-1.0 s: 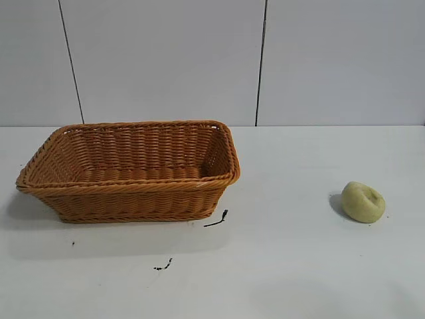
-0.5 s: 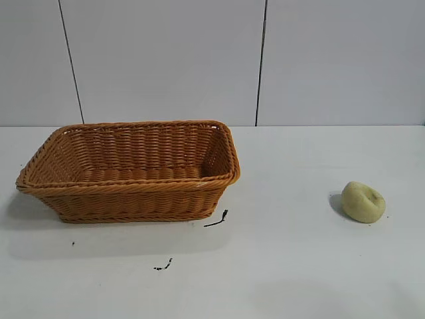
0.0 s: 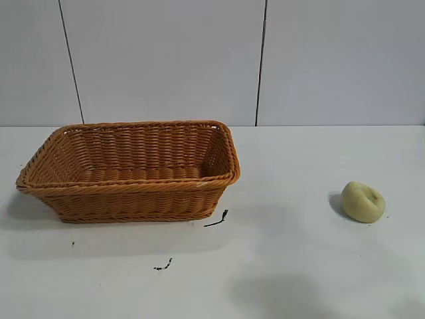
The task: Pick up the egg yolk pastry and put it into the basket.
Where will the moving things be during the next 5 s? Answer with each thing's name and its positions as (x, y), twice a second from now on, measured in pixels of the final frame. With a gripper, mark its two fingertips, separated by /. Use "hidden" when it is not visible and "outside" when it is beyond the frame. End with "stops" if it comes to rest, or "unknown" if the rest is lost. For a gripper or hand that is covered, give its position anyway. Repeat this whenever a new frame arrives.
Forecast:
pale yellow egg yolk pastry: (363, 202) (363, 202) (363, 202) (363, 202) (361, 203) (366, 152) (361, 59) (224, 49) (156, 135) (143, 170) (142, 174)
black robot gripper: outside outside (347, 181)/(414, 173) (331, 210)/(391, 202) (352, 212)/(376, 202) (361, 162)/(380, 150) (353, 68)/(375, 55) (218, 57)/(239, 42) (152, 145)/(168, 131) (122, 164)/(171, 145) (168, 75)/(224, 67)

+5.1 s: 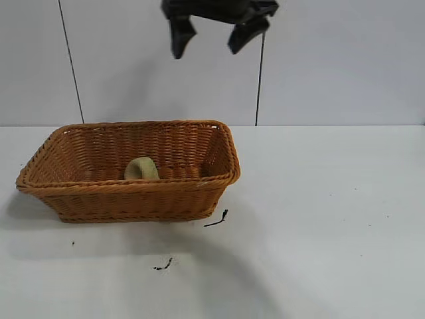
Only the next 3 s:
black robot gripper: (177, 58)/(234, 53) (318, 56)/(374, 55) (353, 78)/(409, 78) (377, 91)/(424, 92) outside outside outside

